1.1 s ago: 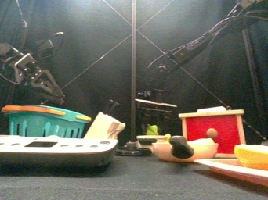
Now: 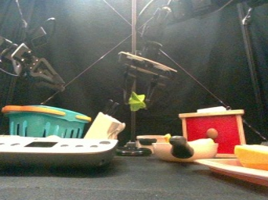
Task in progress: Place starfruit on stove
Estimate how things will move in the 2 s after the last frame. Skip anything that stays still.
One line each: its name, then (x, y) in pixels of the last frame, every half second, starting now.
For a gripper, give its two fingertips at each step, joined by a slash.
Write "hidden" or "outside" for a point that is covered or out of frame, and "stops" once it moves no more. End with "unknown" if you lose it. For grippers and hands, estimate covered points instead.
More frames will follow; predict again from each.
green starfruit: (137, 101) (98, 98) (74, 96) (78, 118) (81, 124)
right gripper: (126, 104)/(147, 108) (82, 100)/(109, 110) (56, 100)/(88, 112) (61, 121)/(93, 132) (62, 124)/(100, 138)

